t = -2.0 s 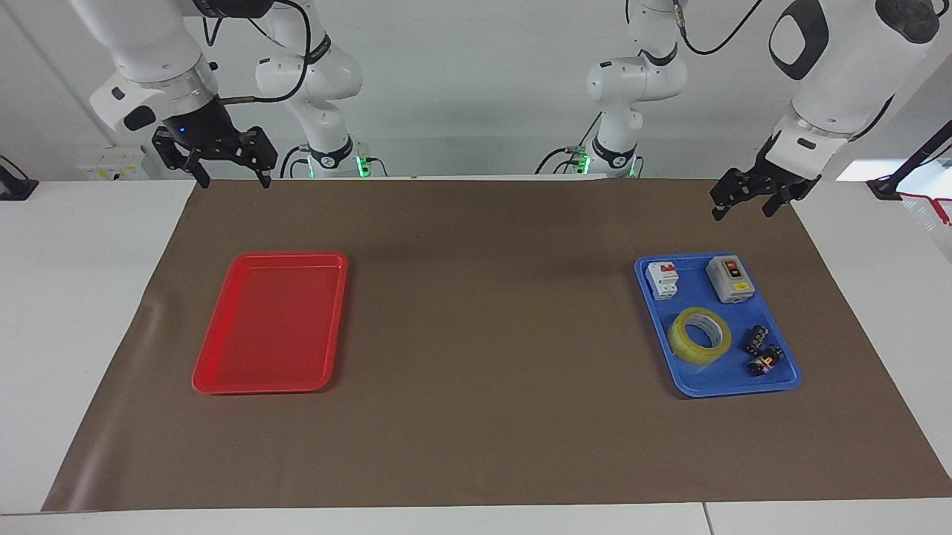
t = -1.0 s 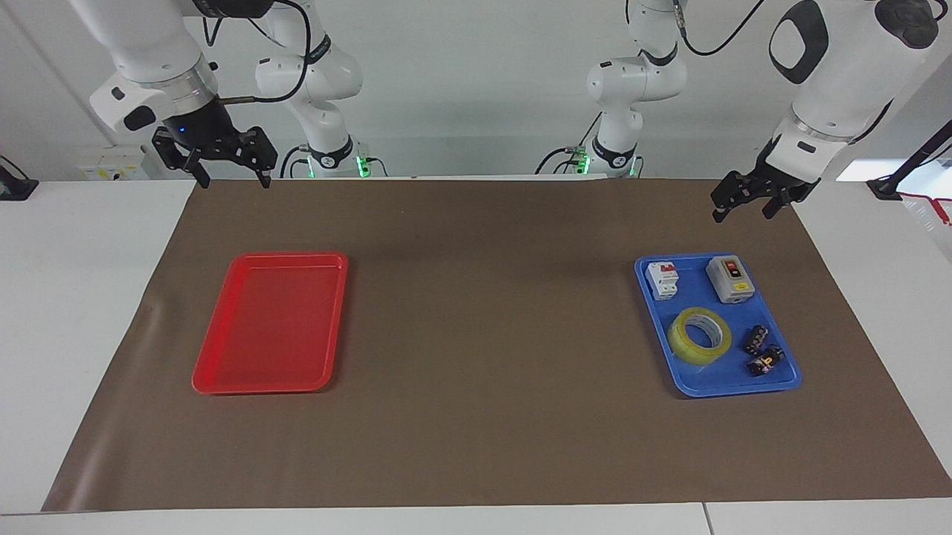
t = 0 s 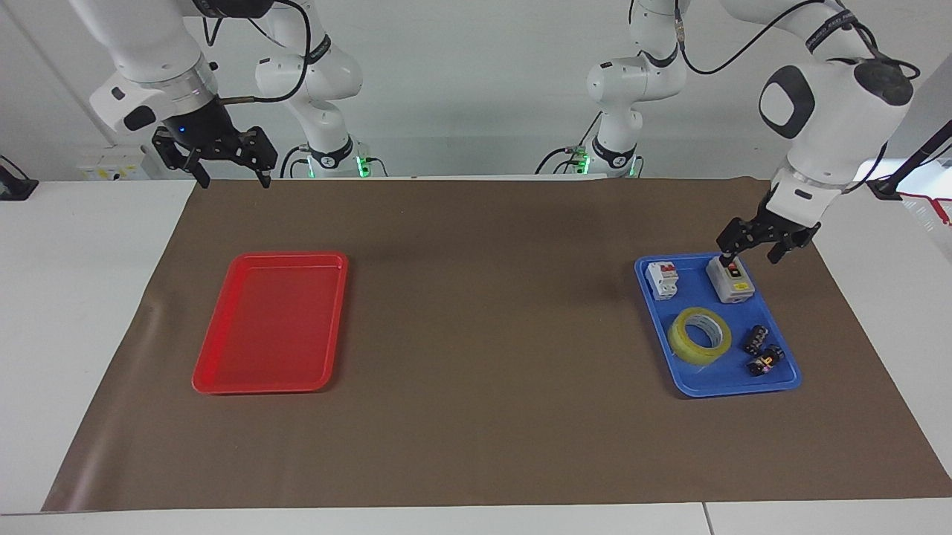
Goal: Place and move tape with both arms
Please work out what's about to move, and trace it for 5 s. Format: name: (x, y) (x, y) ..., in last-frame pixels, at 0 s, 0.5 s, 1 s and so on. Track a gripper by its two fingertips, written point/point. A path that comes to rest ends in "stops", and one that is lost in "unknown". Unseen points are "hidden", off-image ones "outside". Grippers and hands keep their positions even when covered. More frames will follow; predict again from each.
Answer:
yellow tape roll: (699, 336) (699, 336) (699, 336) (698, 335) (676, 320) (604, 299) (528, 283) (486, 286) stops
robot's left gripper: (728, 261)/(773, 257) (711, 324)/(752, 320) (704, 332)/(742, 328) (714, 335)/(723, 334) (726, 312)/(736, 311) (642, 297)/(651, 295) (536, 279)/(545, 277) (496, 282)/(504, 280) (497, 291)/(524, 284) (576, 273)/(618, 263) (685, 246)/(731, 240)

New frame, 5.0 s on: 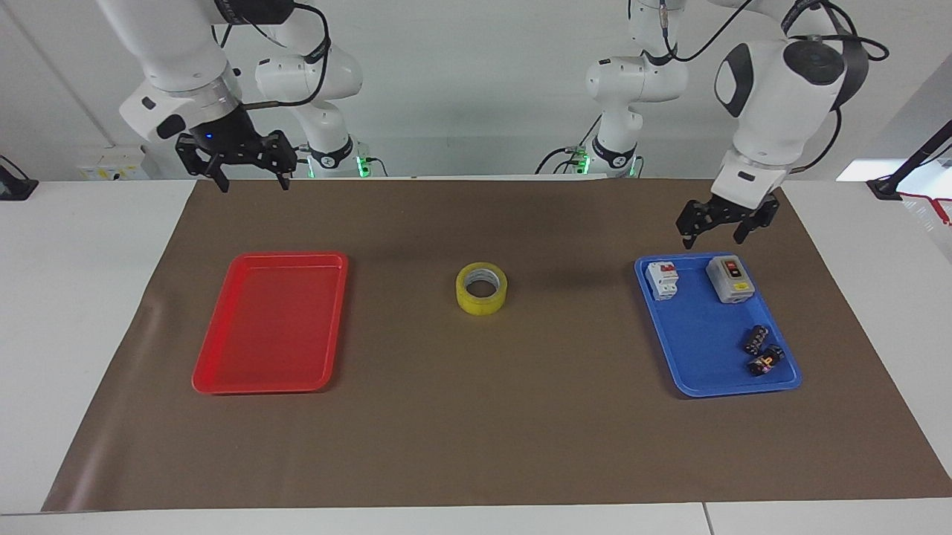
yellow tape roll: (480, 288) (480, 288) (480, 288) (480, 288) (480, 288) (480, 288) (475, 288) (454, 291) (355, 302) (291, 309) (281, 313)
robot's left gripper: (693, 244)/(740, 238) (732, 219)/(781, 214) (734, 212)/(781, 207) (728, 211)/(776, 206) (724, 210)/(772, 206) stops
robot's right gripper: (230, 188)/(286, 186) (352, 223)/(399, 215) (417, 267)/(460, 259) (435, 292)/(475, 284) (444, 300)/(481, 291) (444, 301)/(476, 293) (453, 302)/(462, 300) (436, 303)/(445, 302) (330, 313)/(341, 311) (263, 324)/(273, 321) (257, 329)/(267, 326)

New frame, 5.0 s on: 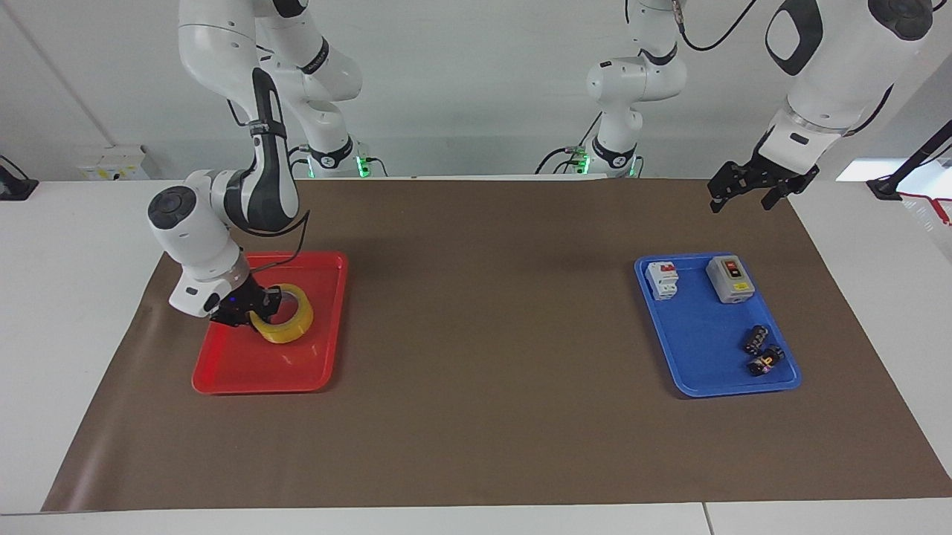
robot's right gripper: (257, 329)/(267, 326) (257, 328)/(267, 325) (254, 330)/(271, 325) (218, 313)/(267, 305) (223, 262)/(273, 264) (190, 188)/(245, 192) (190, 167)/(243, 173) (191, 168)/(247, 173) stops

